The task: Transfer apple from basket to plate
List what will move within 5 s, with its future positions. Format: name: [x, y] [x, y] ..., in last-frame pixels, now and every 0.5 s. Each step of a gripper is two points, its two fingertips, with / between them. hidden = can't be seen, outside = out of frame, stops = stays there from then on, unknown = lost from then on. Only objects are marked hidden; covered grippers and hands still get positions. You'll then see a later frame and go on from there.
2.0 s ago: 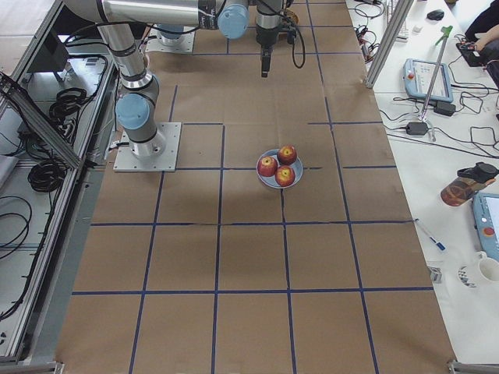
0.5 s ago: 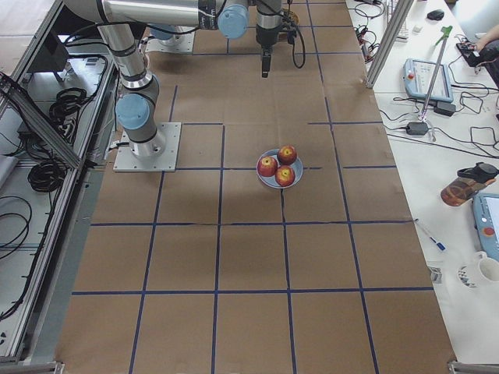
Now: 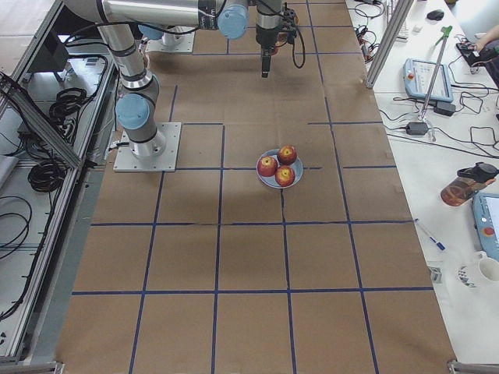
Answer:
red-yellow apple: [272, 48] [273, 59] [274, 71] [275, 82] stops
left gripper: [264, 77]/[266, 73] [265, 77]/[266, 73] [265, 77]/[266, 73] [265, 77]/[266, 73] [265, 77]/[266, 73] [270, 77]/[271, 73] [276, 78]/[276, 74] [277, 80]/[277, 75] stops
right gripper: [271, 51]/[272, 46] [273, 63]/[273, 57] [274, 74]/[275, 67] [276, 85]/[276, 78] [277, 84]/[277, 76] outside outside outside outside outside outside

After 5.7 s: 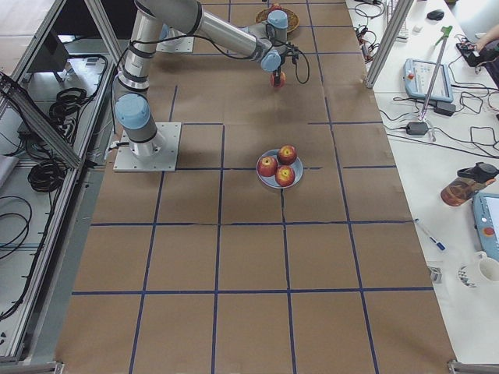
red-yellow apple: [278, 79] [285, 90] [292, 101] [293, 120] [289, 147] [286, 152] [283, 154] stops
left gripper: [277, 84]/[278, 77] [284, 95]/[285, 88] [292, 106]/[292, 99] [294, 127]/[294, 119] [291, 155]/[290, 146] [290, 159]/[289, 150] [289, 162]/[287, 152] [288, 160]/[286, 150] [290, 141]/[292, 133] [285, 116]/[289, 109] [275, 85]/[278, 78]

